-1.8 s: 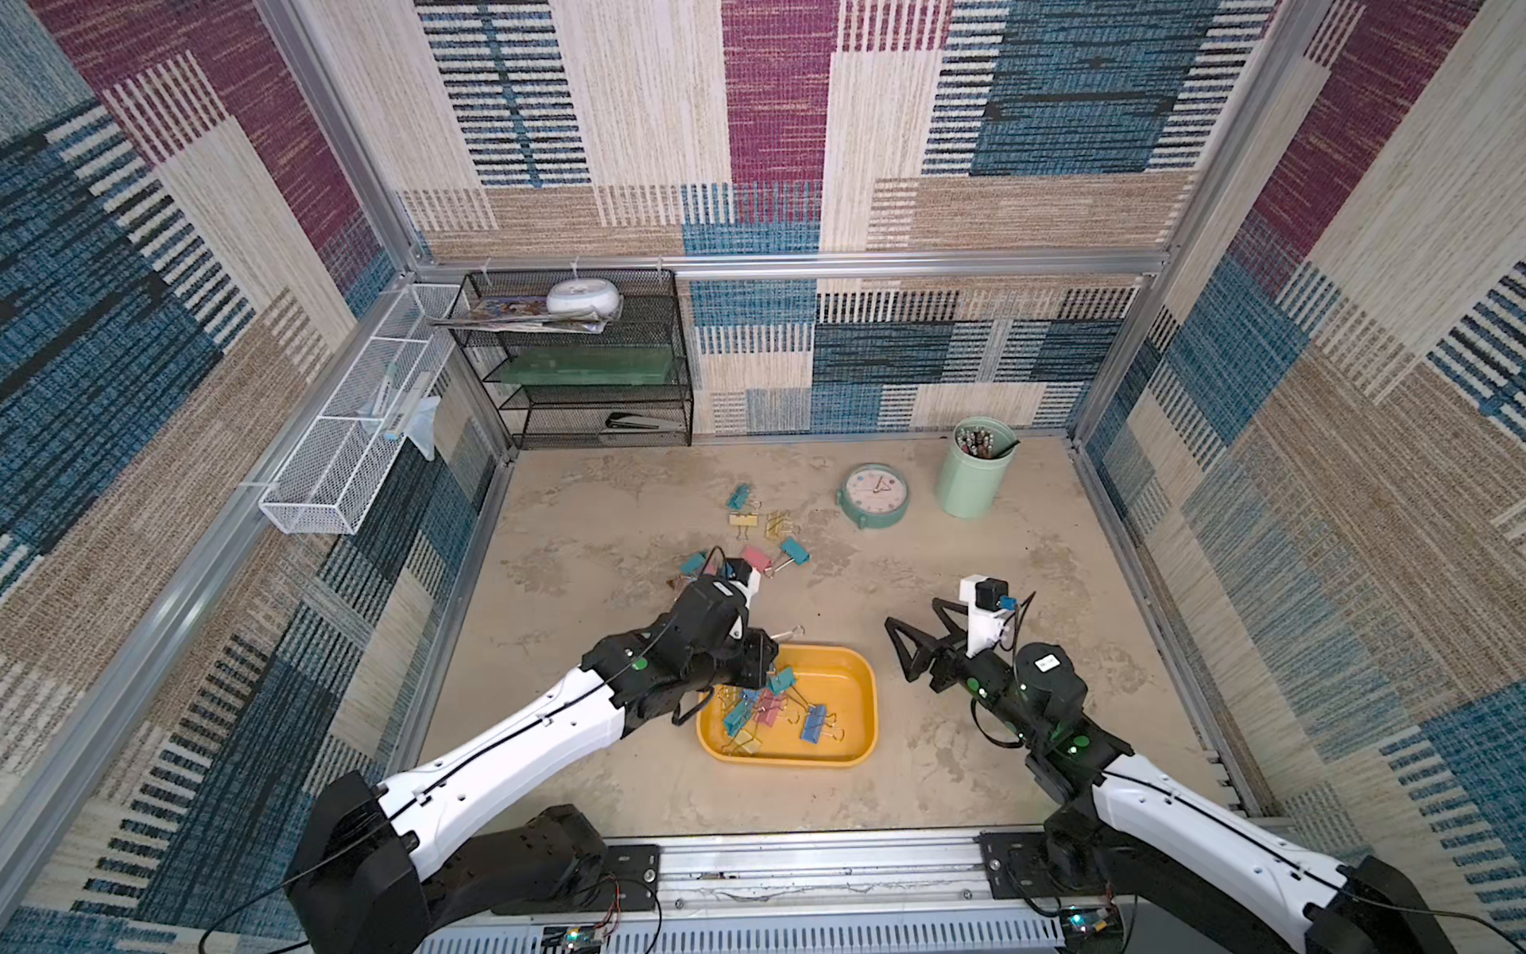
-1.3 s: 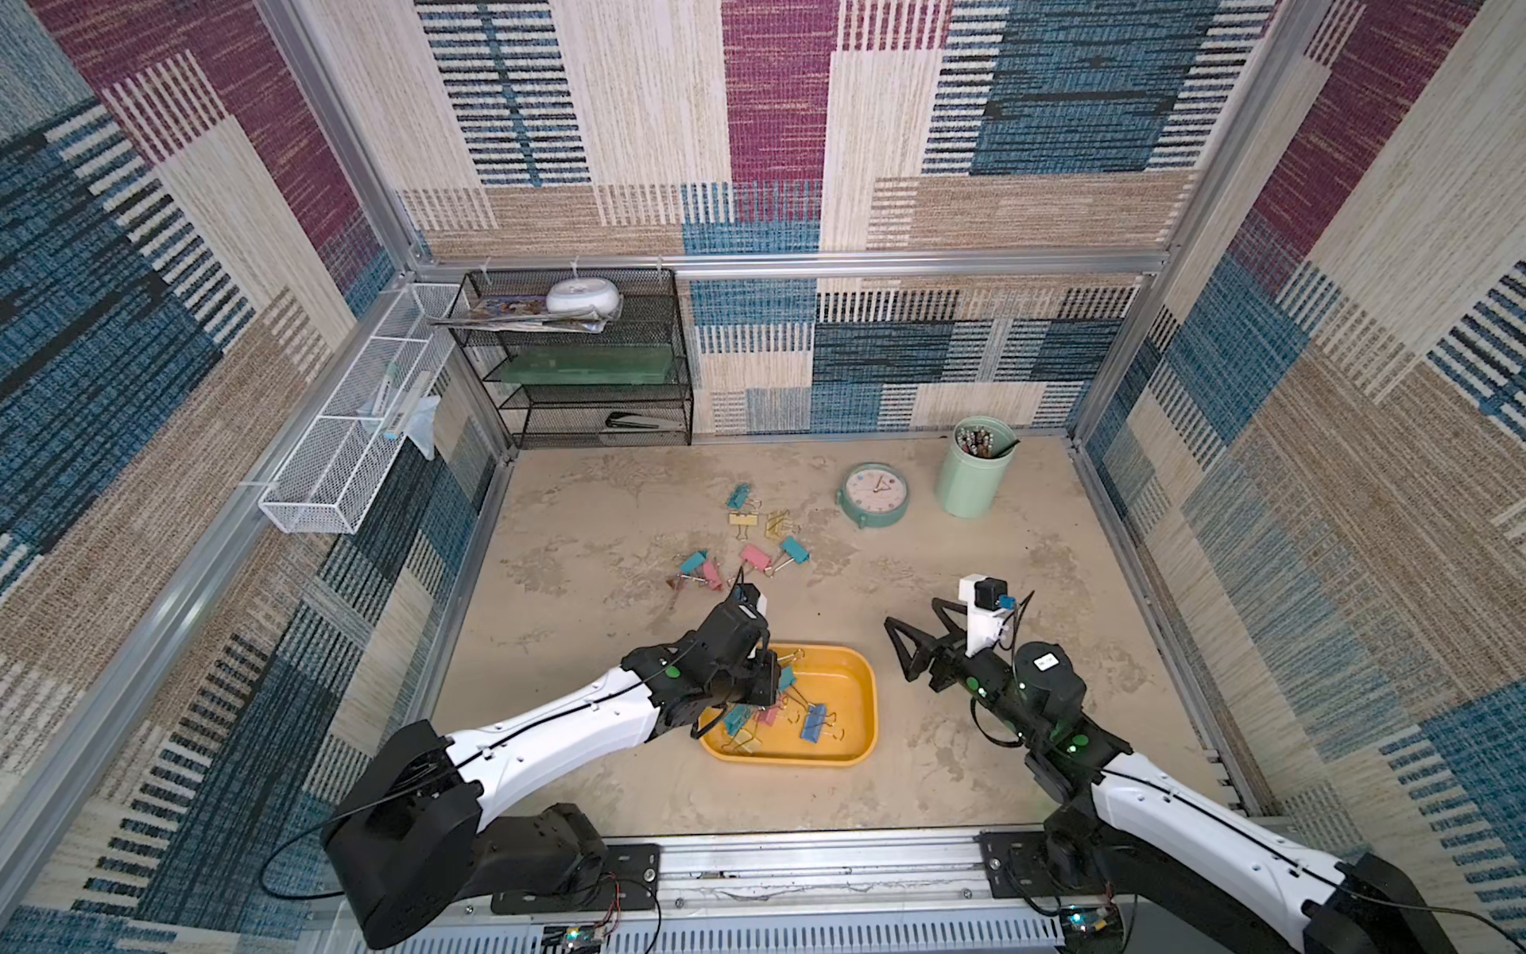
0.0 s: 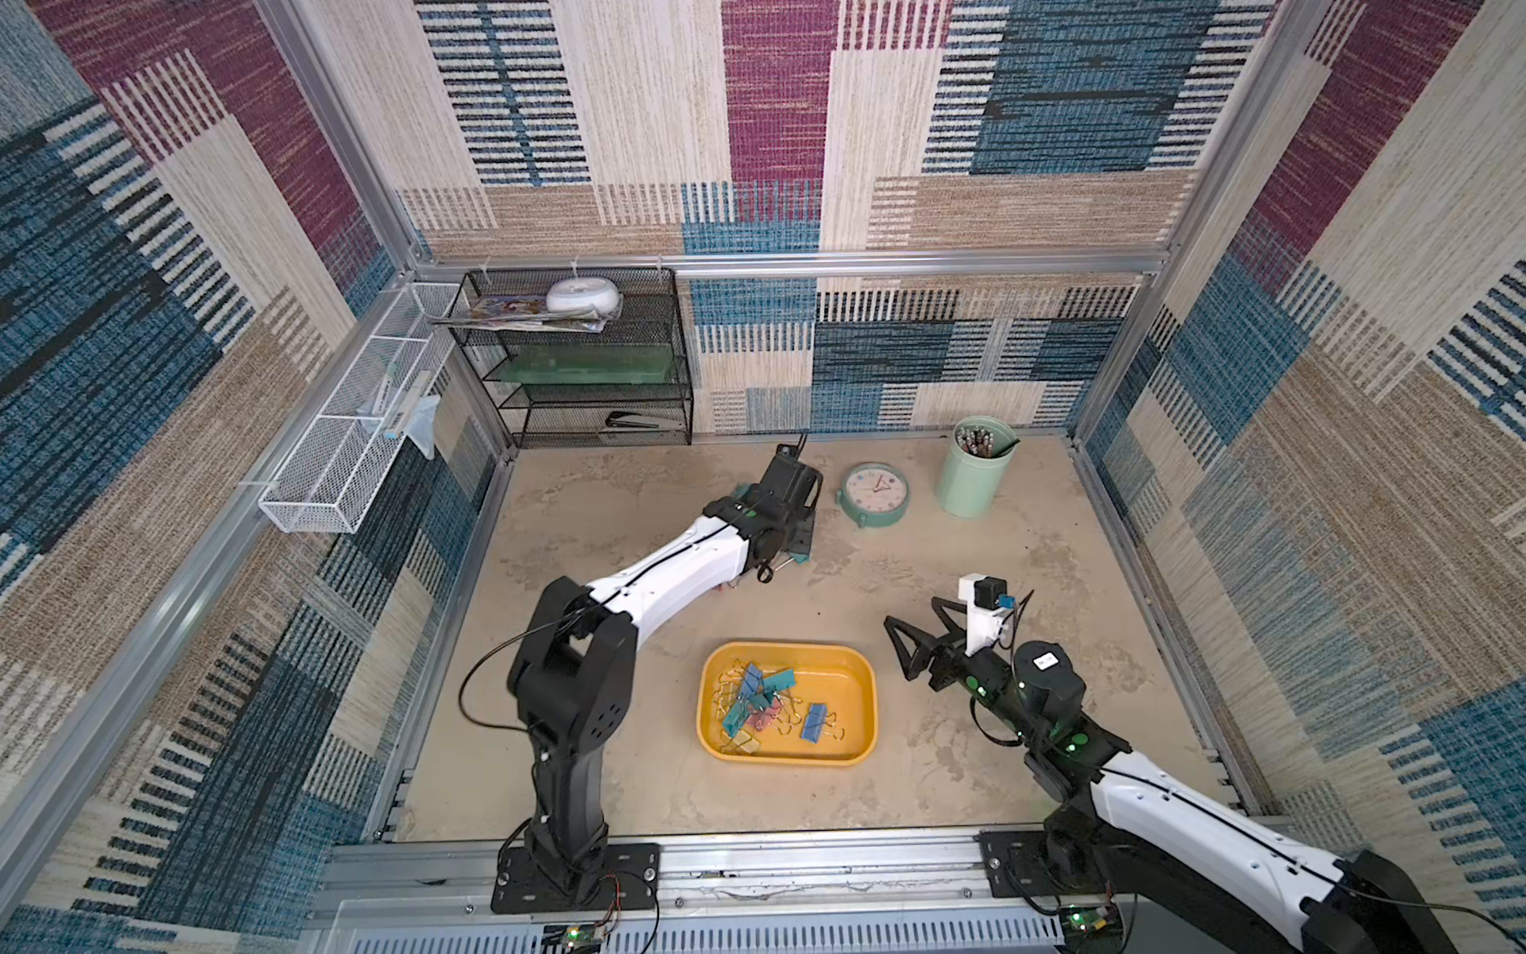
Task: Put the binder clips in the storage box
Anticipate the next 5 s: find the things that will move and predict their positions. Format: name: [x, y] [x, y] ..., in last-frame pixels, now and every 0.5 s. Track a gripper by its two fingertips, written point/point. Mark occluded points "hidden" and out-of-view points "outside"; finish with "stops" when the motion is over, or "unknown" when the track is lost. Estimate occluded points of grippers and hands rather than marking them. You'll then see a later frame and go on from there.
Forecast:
yellow binder clip: hidden hidden hidden hidden [801, 615] hidden [761, 679] stops
robot's left gripper: [774, 521]/[800, 524] [785, 508]/[802, 517] [782, 517]/[784, 518] [792, 535]/[794, 535] [770, 623]/[772, 624] [753, 665]/[755, 665] [752, 600]/[768, 602] [745, 496]/[759, 501] [742, 502]/[767, 526] [739, 515]/[745, 521] [740, 501]/[742, 502]

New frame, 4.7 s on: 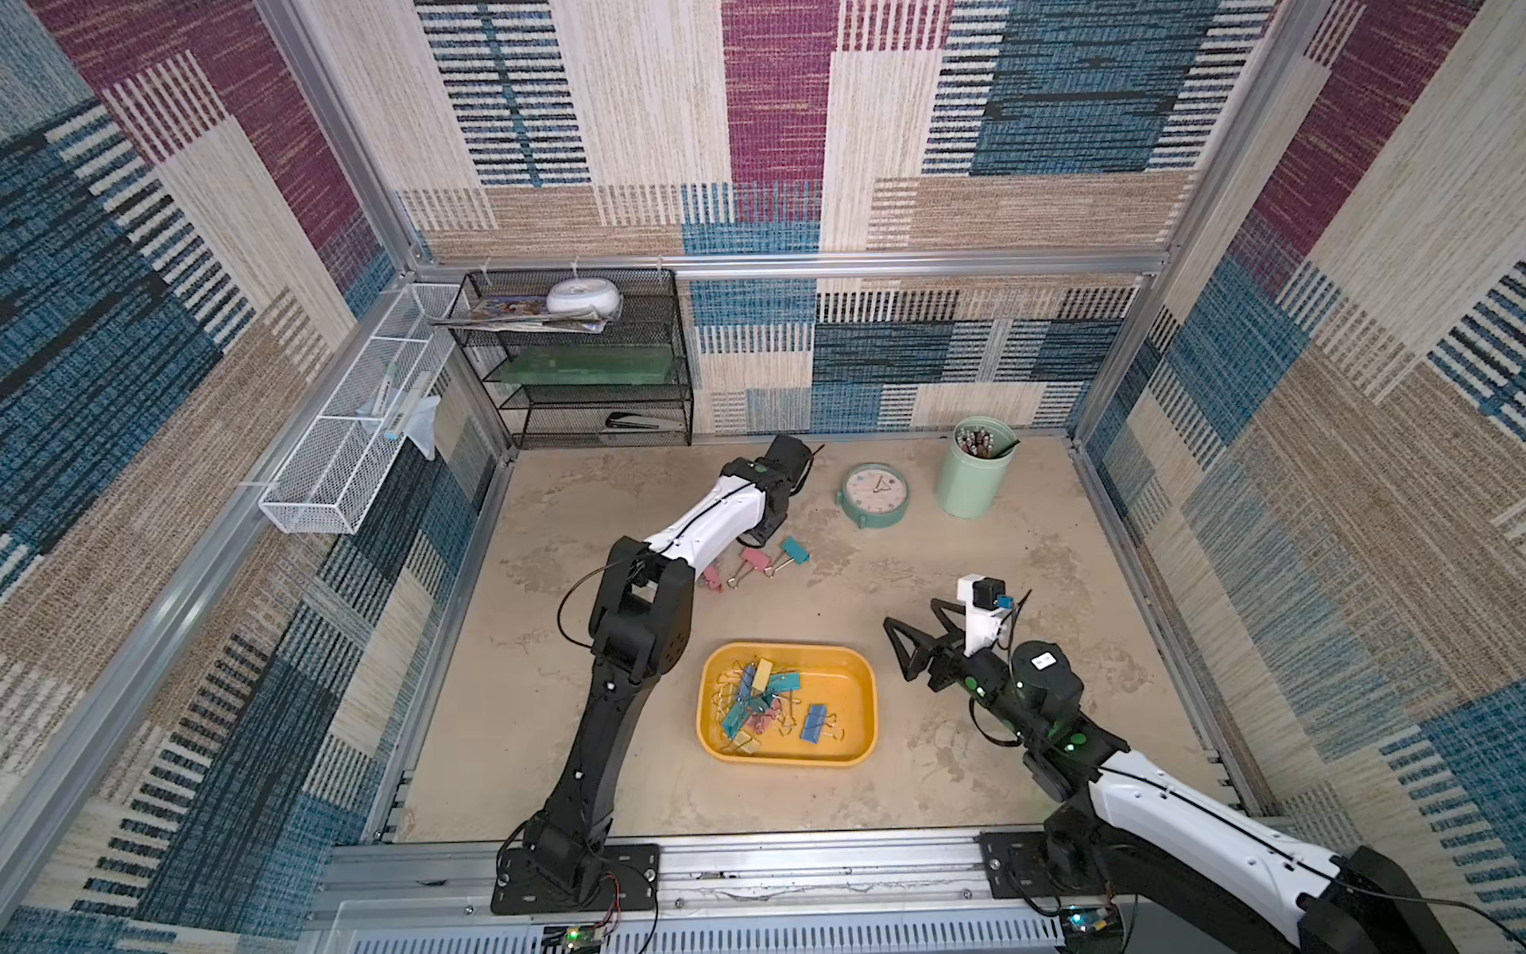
robot's left gripper: [740, 514]/[741, 515] [753, 514]/[755, 515] [800, 638]/[803, 639] [807, 695]/[809, 695] [806, 674]/[821, 680] [801, 566]/[816, 571] [777, 518]/[822, 546] [779, 540]/[810, 562] [789, 548]/[807, 560] [798, 552]/[824, 561] [813, 649]/[844, 656]

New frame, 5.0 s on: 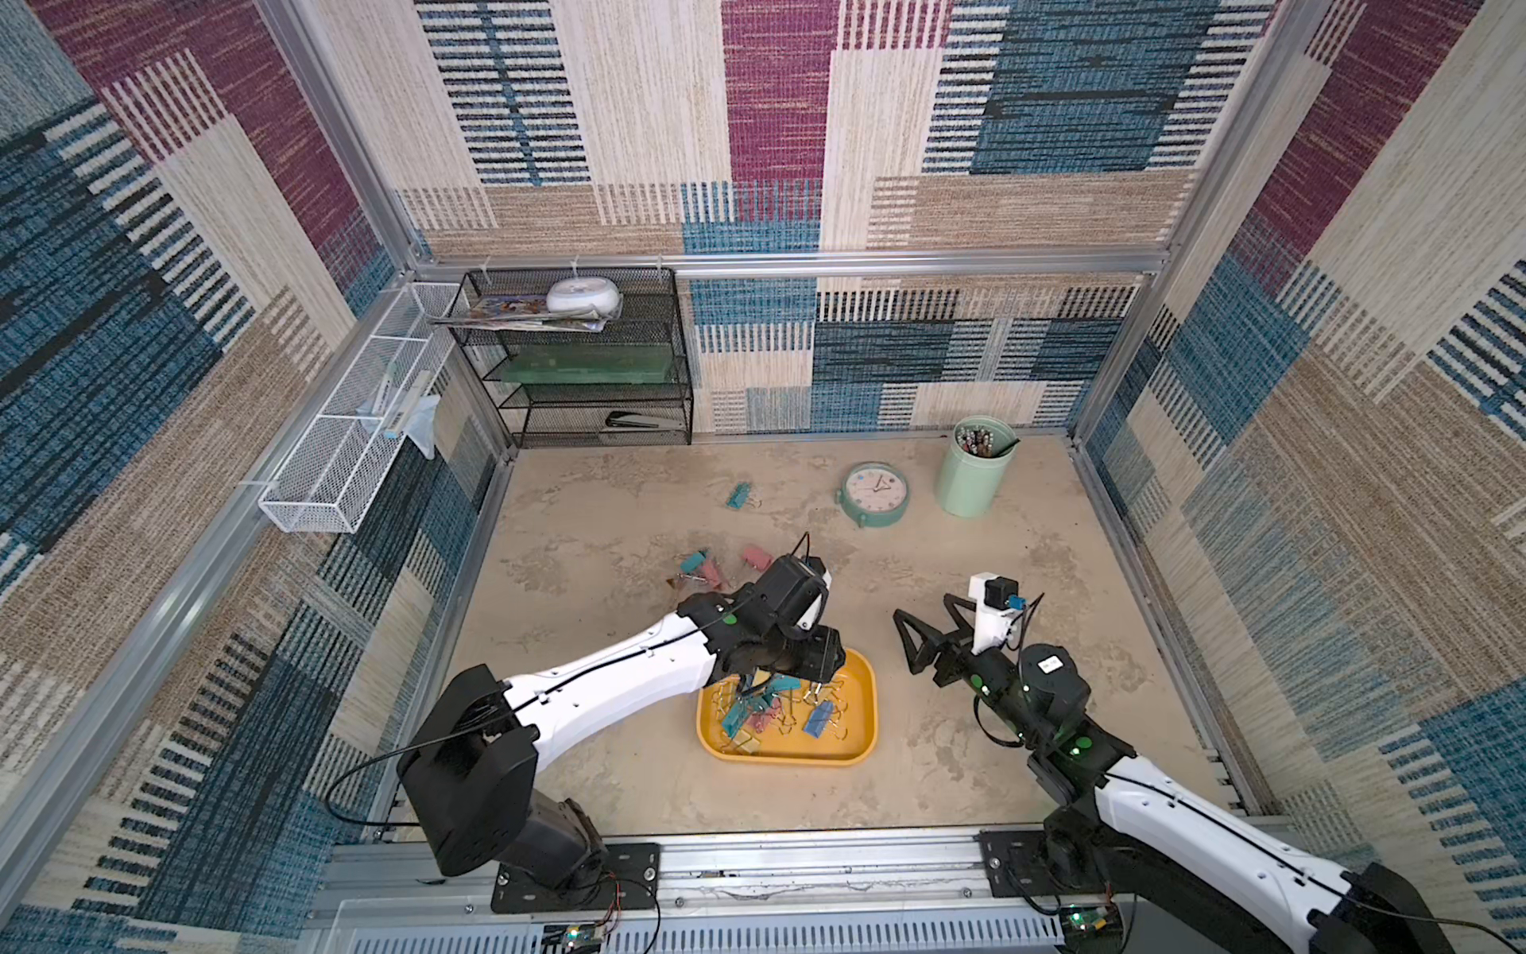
robot's left gripper: [811, 654]/[841, 660] [800, 674]/[830, 679] [813, 632]/[847, 639] [794, 661]/[826, 668] [791, 655]/[843, 664] [766, 558]/[814, 571] [737, 529]/[783, 554] [744, 552]/[776, 569] [753, 555]/[778, 564] [779, 558]/[808, 566] [801, 671]/[831, 680]

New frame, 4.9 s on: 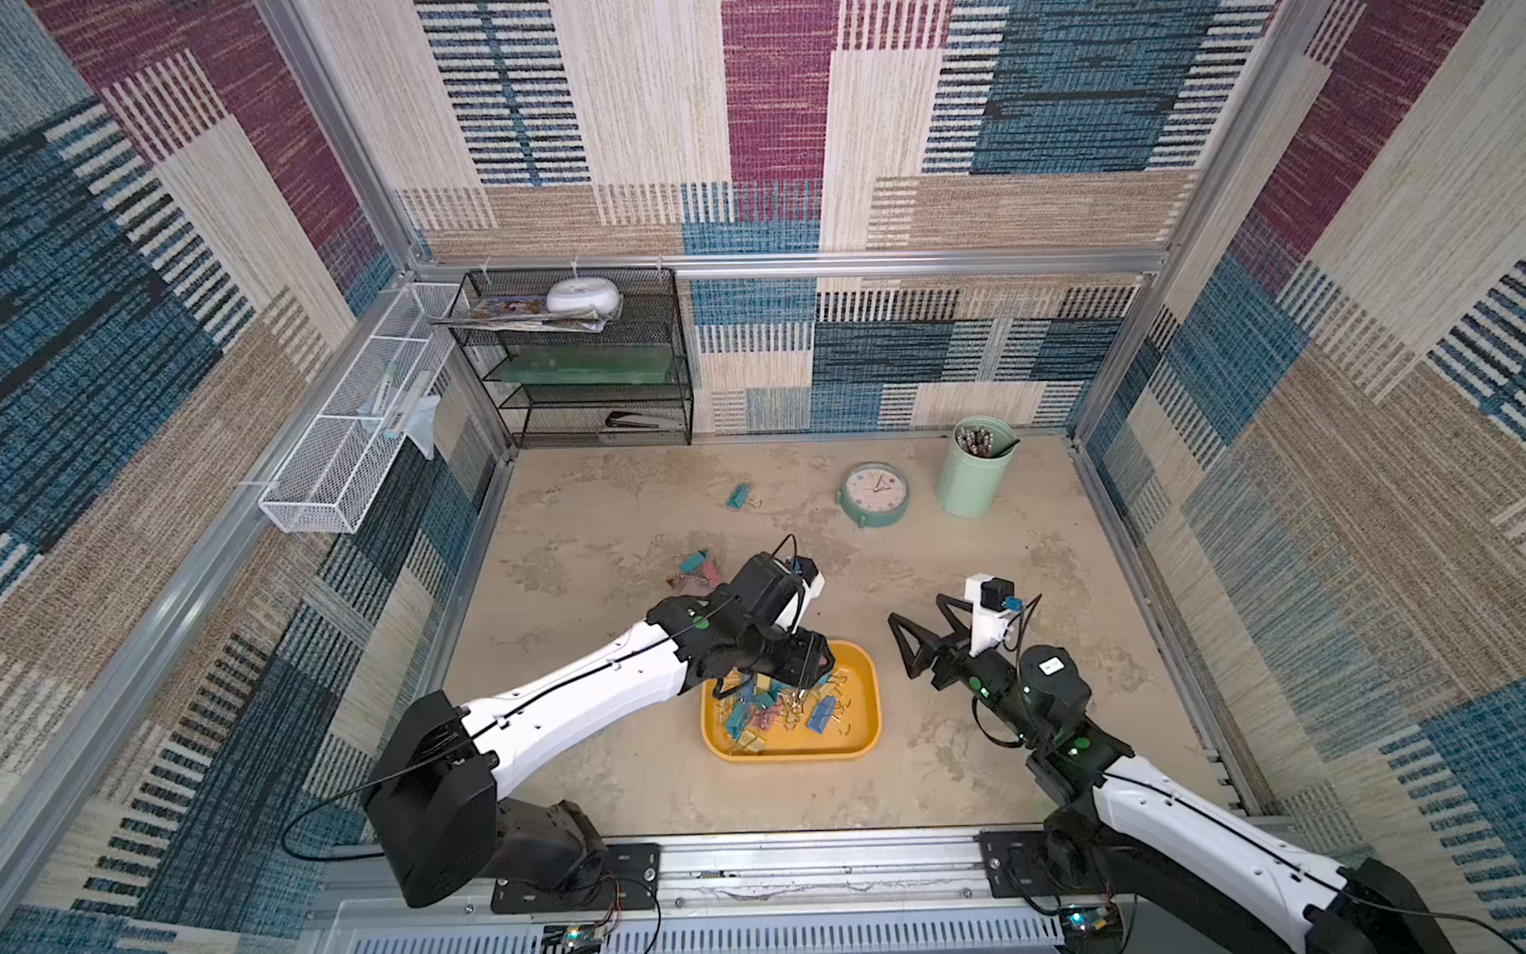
pink binder clip: [711, 575] [711, 575] [711, 575] hidden [711, 575] hidden hidden [786, 579] stops
robot's left gripper: [801, 653]/[830, 663] [804, 684]/[834, 693] [806, 665]/[849, 680] [734, 566]/[780, 579] [712, 557]/[732, 559] [714, 568]/[716, 568] [760, 567]/[762, 566] [781, 560]/[782, 558] [783, 566]/[784, 565] [771, 579]/[781, 570] [739, 547]/[761, 547]

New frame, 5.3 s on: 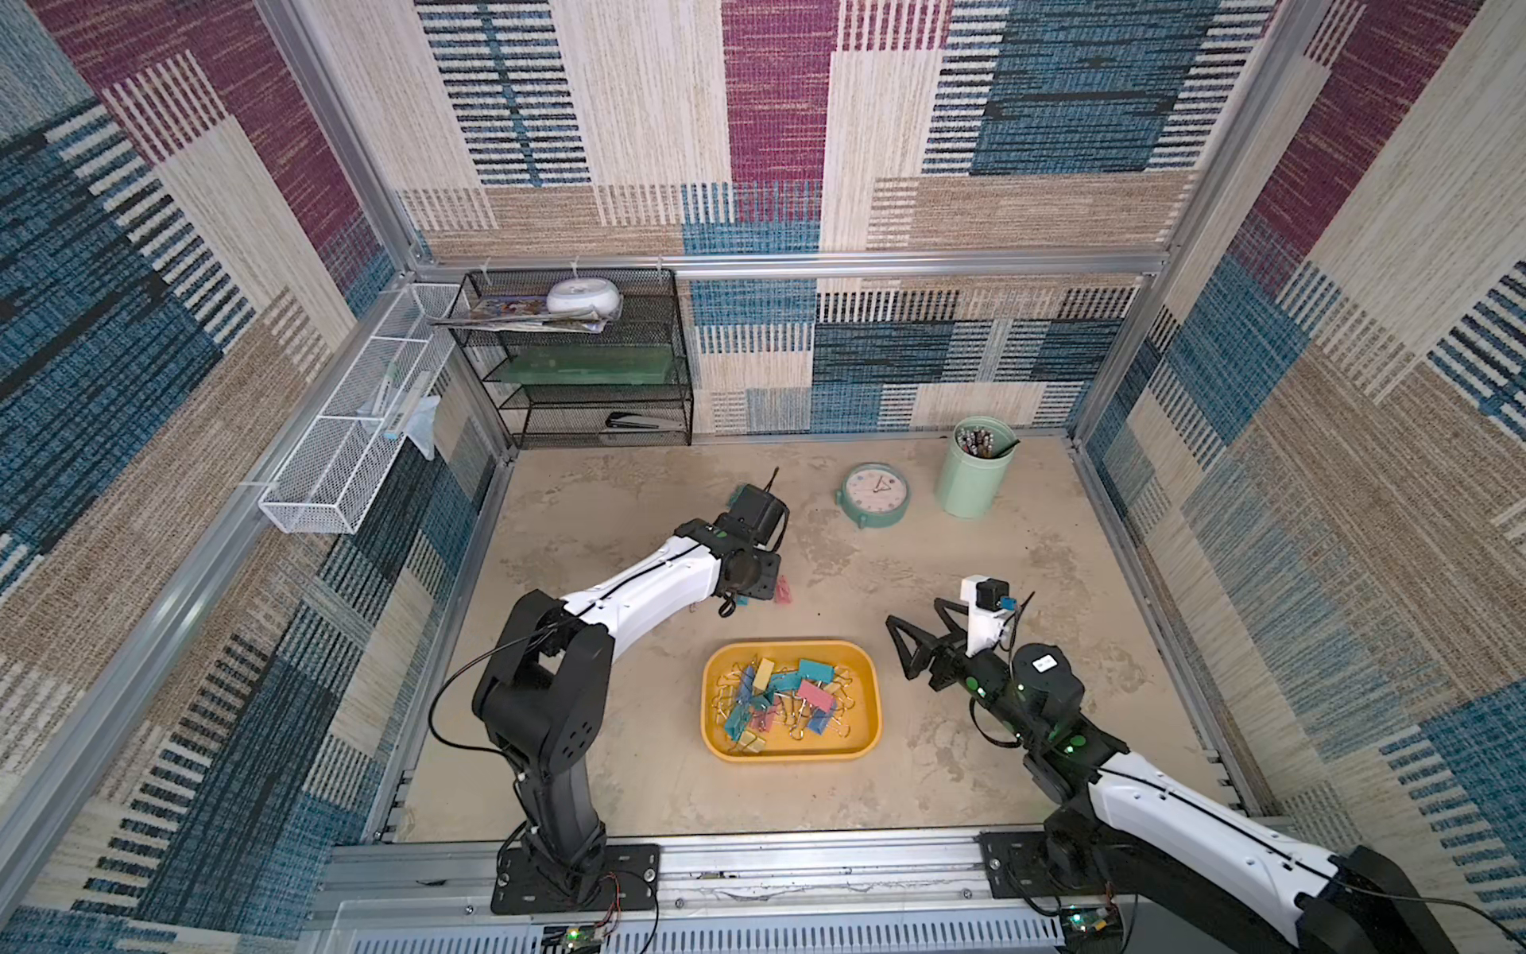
teal binder clip: [741, 596] [741, 596] hidden hidden hidden hidden hidden hidden [751, 583] [756, 580] [778, 578]
pink binder clip: [780, 589] [780, 589] hidden [727, 601] [719, 602] [713, 603] hidden [722, 592] [772, 585] [782, 582] [801, 571]
robot's left gripper: [740, 574]/[762, 578] [744, 579]/[749, 581] [716, 560]/[718, 561] [722, 581]/[724, 582] [706, 571]/[708, 572] [691, 588]/[692, 589] [663, 579]/[665, 579] [715, 598]/[717, 598] [752, 550]/[754, 550] [751, 557]/[753, 557] [756, 568]/[758, 568]
robot's right gripper: [889, 619]/[935, 602] [890, 618]/[935, 601] [890, 618]/[935, 601] [892, 616]/[937, 599] [892, 616]/[937, 599] [893, 615]/[938, 598] [892, 616]/[937, 599] [878, 622]/[919, 596] [801, 561]/[837, 555] [793, 577]/[801, 579] [815, 565]/[817, 565]

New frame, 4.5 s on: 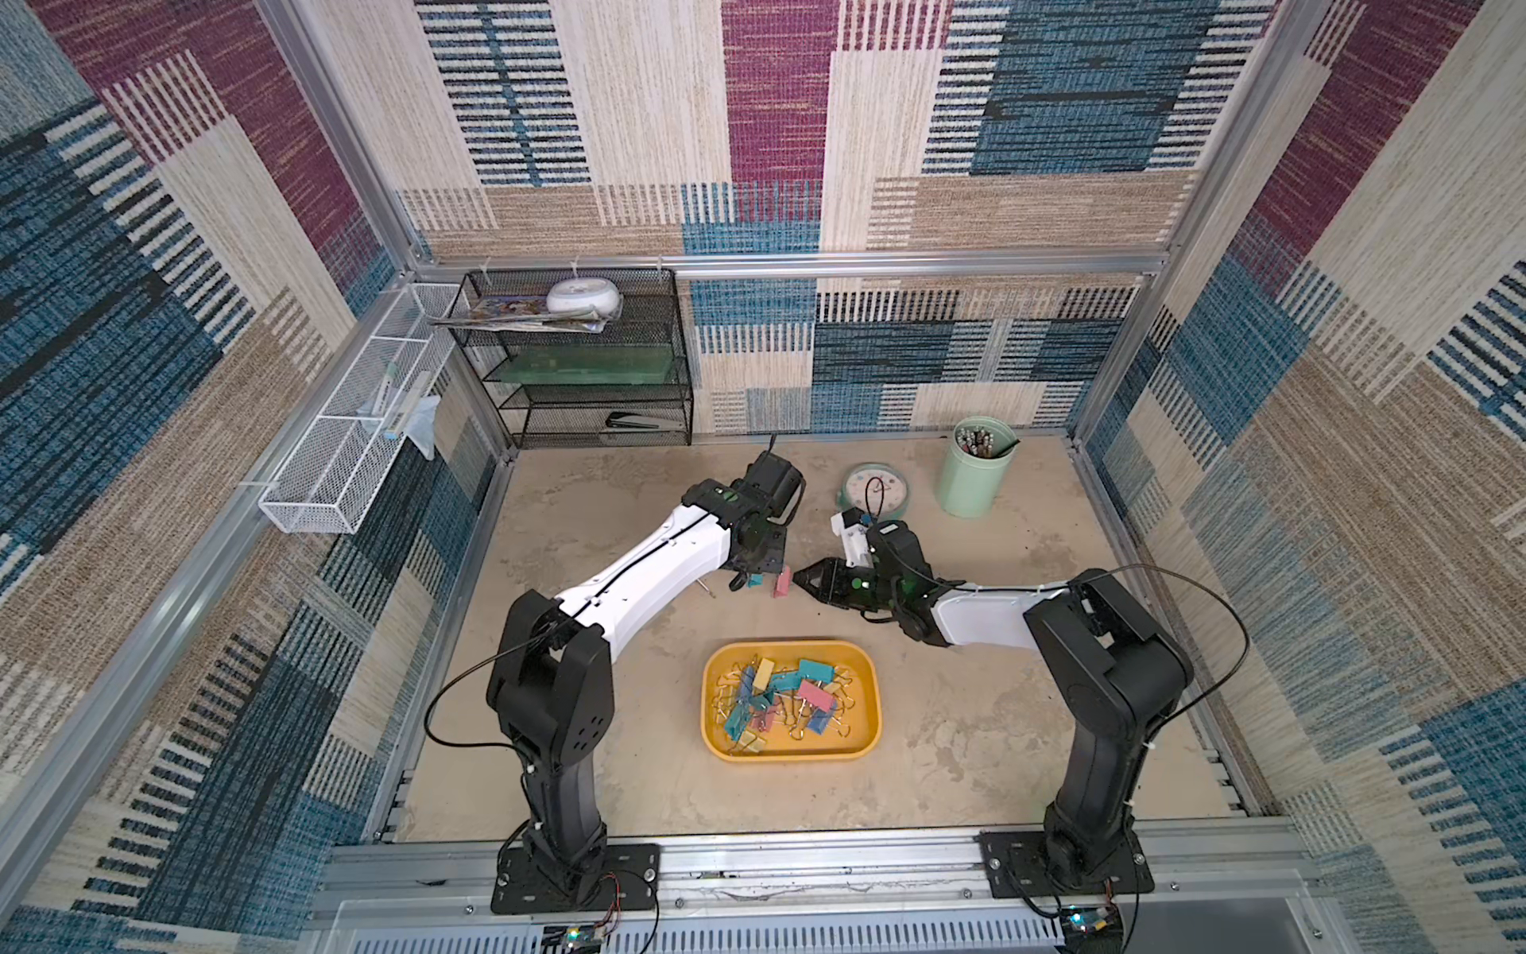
teal binder clip: [756, 580] [778, 578] [779, 566] [777, 599] [808, 644] hidden [794, 735] stops
pink binder clip: [782, 582] [801, 571] hidden [835, 639] [842, 712] [848, 730] stops
teal binder clip: hidden hidden hidden [739, 496] [739, 496] [739, 496] [739, 496] [739, 496] [744, 496] [776, 553] [821, 647]
robot's left gripper: [751, 557]/[753, 557] [756, 568]/[758, 568] [766, 550]/[768, 548] [753, 579]/[756, 578] [793, 635]/[795, 635] [814, 707]/[817, 708] [713, 586]/[781, 604] [621, 563]/[683, 555] [629, 572]/[689, 566] [631, 575]/[691, 568] [641, 579]/[700, 574]
robot's right gripper: [793, 577]/[801, 579] [815, 565]/[817, 565] [852, 567]/[854, 568] [847, 596]/[849, 596] [860, 705]/[879, 698] [903, 656]/[928, 651] [845, 578]/[877, 571] [758, 481]/[782, 487] [748, 485]/[750, 486] [782, 493]/[784, 494] [836, 622]/[839, 621]

